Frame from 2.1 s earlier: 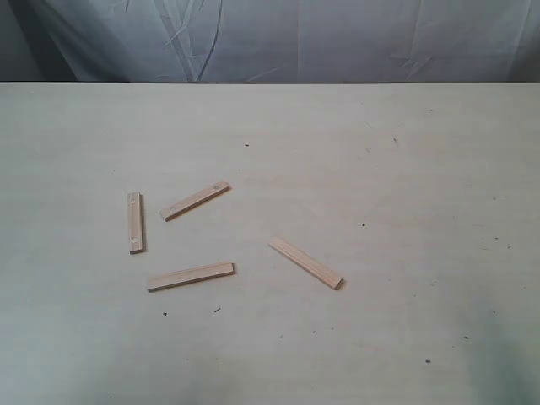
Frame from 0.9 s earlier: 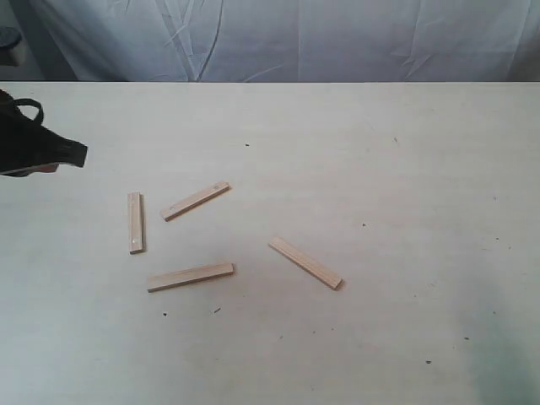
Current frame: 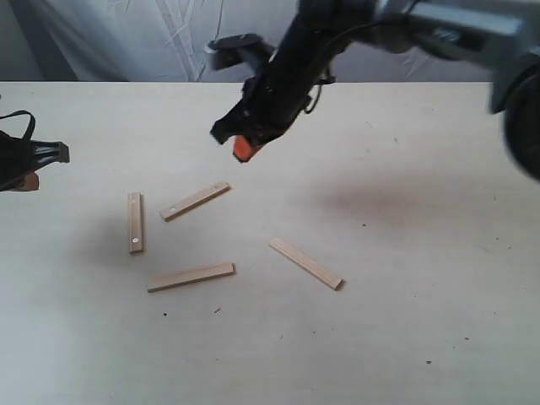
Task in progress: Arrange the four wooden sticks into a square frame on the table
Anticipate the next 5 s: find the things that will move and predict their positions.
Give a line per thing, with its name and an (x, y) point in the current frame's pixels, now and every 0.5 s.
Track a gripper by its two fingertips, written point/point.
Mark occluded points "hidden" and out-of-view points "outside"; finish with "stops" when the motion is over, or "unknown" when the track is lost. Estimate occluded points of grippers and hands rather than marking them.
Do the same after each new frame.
wooden stick with two dots: (195, 201) (195, 201) (202, 197) (278, 169) (291, 164) (291, 164) (291, 163) (292, 160) hidden hidden hidden
plain wooden stick: (305, 263) (305, 263) (305, 263) (305, 263) (305, 263) (305, 263) (305, 263) (305, 263) (305, 263) (307, 253) (315, 202)
robot's left gripper: (35, 184)/(36, 184) (35, 179)/(35, 179) (35, 179)/(35, 179) (35, 179)/(35, 179) (36, 179)/(36, 179) (36, 179)/(36, 179) (36, 179)/(37, 179) (37, 178)/(37, 178) (88, 166)/(89, 166) (84, 169)/(101, 167) (81, 167)/(103, 165)
robot's right gripper: (238, 161)/(238, 161) (198, 186)/(198, 186) (219, 182)/(219, 182) (300, 159)/(300, 159) (309, 147)/(309, 147) (265, 182)/(265, 182) (268, 173)/(268, 173) (270, 156)/(270, 156) (285, 194)/(285, 193) (284, 258)/(312, 241) (300, 205)/(315, 201)

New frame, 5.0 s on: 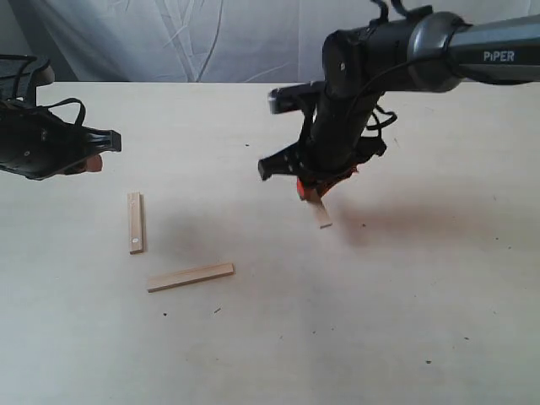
plain wooden stick: (315, 202) (311, 189) (314, 181) stops
robot's left gripper: (81, 167)/(103, 165) (84, 171)/(105, 168) (85, 176)/(107, 173) (85, 176)/(107, 173) (83, 173)/(104, 170) (41, 178)/(62, 170) (110, 225)/(149, 219) (123, 216)/(138, 215) (203, 158)/(203, 158) (152, 200)/(154, 200) (123, 214)/(157, 214)
robot's right gripper: (300, 205)/(315, 201) (299, 183)/(314, 183) (304, 176)/(319, 176) (305, 178)/(320, 177) (279, 151)/(300, 151) (175, 205)/(211, 193) (290, 156)/(324, 151) (289, 153)/(323, 147) (332, 122)/(365, 122) (334, 118)/(368, 118) (334, 124)/(367, 123)

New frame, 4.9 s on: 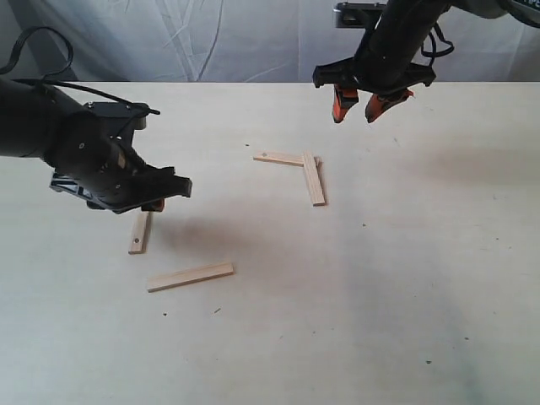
wooden stick with two dots: (141, 222) (142, 222) (166, 166) (227, 173) (257, 177) stops
robot's left gripper: (130, 206)/(164, 207) (136, 228)/(153, 228) (162, 166)/(178, 166) (237, 162)/(251, 163) (252, 177)/(265, 178) (246, 162)/(272, 165) (218, 152)/(222, 152) (253, 175)/(254, 175) (254, 174)/(255, 174) (241, 173)/(241, 173) (232, 185)/(232, 185)
robot's right gripper: (334, 119)/(367, 118) (331, 129)/(364, 128) (333, 127)/(366, 127) (368, 122)/(400, 125) (367, 122)/(399, 125) (356, 124)/(388, 128) (342, 176)/(344, 175) (339, 194)/(341, 194) (332, 197)/(335, 197) (327, 198)/(330, 198) (320, 201)/(323, 201)

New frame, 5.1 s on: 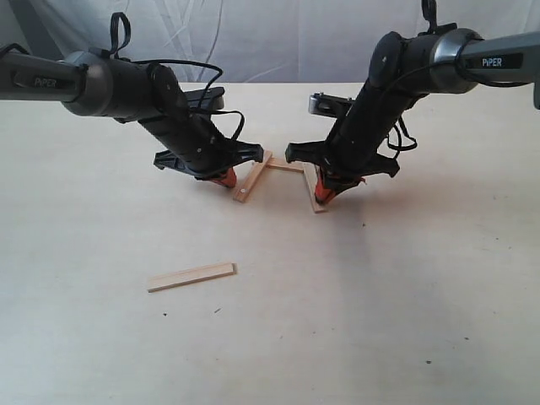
plain wooden stick: (314, 186) (314, 186) (307, 188) stops
wooden stick with two dots: (253, 176) (253, 176) (253, 176) (252, 176) (251, 176) (250, 176) (238, 181) (238, 181) (238, 181) (238, 181) (243, 185)
robot's left gripper: (232, 185)/(233, 185) (234, 186)/(234, 186) (236, 188)/(236, 188) (234, 185)/(235, 185) (242, 127)/(242, 127) (255, 146)/(255, 146) (254, 156)/(255, 156) (239, 133)/(239, 133) (215, 169)/(215, 169) (222, 186)/(222, 186) (230, 193)/(231, 193)
robot's right gripper: (318, 200)/(320, 200) (332, 195)/(335, 194) (316, 204)/(319, 204) (311, 198)/(314, 198) (307, 192)/(310, 192) (301, 211)/(304, 211) (301, 211)/(304, 211) (297, 199)/(300, 199) (298, 189)/(300, 189) (300, 197)/(303, 197) (300, 198)/(303, 197)

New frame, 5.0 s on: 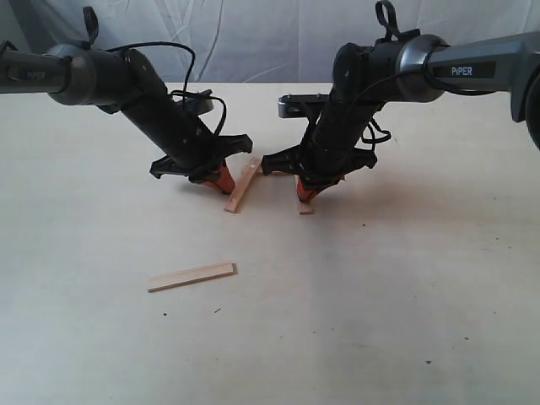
plain wooden stick: (191, 277) (191, 277) (191, 277) (191, 277) (191, 277) (191, 277) (191, 277) (191, 277) (206, 247) (225, 211) (280, 185)
robot's left gripper: (230, 193)/(231, 193) (234, 189)/(234, 189) (232, 201)/(232, 201) (236, 199)/(236, 199) (239, 195)/(239, 195) (243, 190)/(243, 190) (149, 104)/(149, 104) (89, 101)/(89, 101) (91, 112)/(91, 112) stops
robot's right gripper: (300, 198)/(303, 197) (298, 191)/(300, 191) (298, 195)/(301, 195) (298, 195)/(301, 195) (298, 195)/(301, 195) (298, 194)/(301, 194) (265, 173)/(268, 172) (178, 280)/(186, 249) (196, 295)/(200, 265) (221, 241)/(221, 226) (283, 196)/(283, 183)

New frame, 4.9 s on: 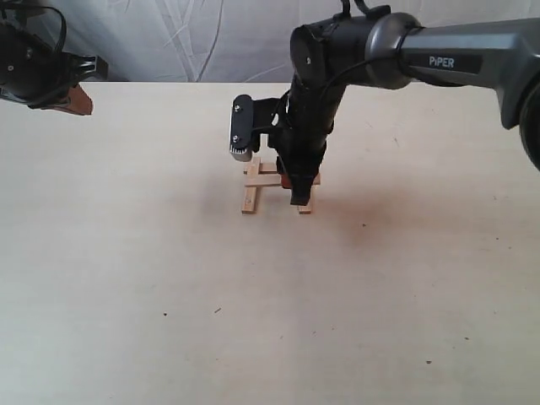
plain wooden stick: (283, 180) (275, 196) stops
robot's left gripper: (90, 109)/(91, 109) (91, 108)/(91, 108) (116, 121)/(117, 121) outside outside outside outside outside outside outside outside
robot's right gripper: (285, 189)/(285, 176) (275, 206)/(278, 177) (347, 150)/(348, 150) (490, 138)/(490, 138) outside outside outside stops

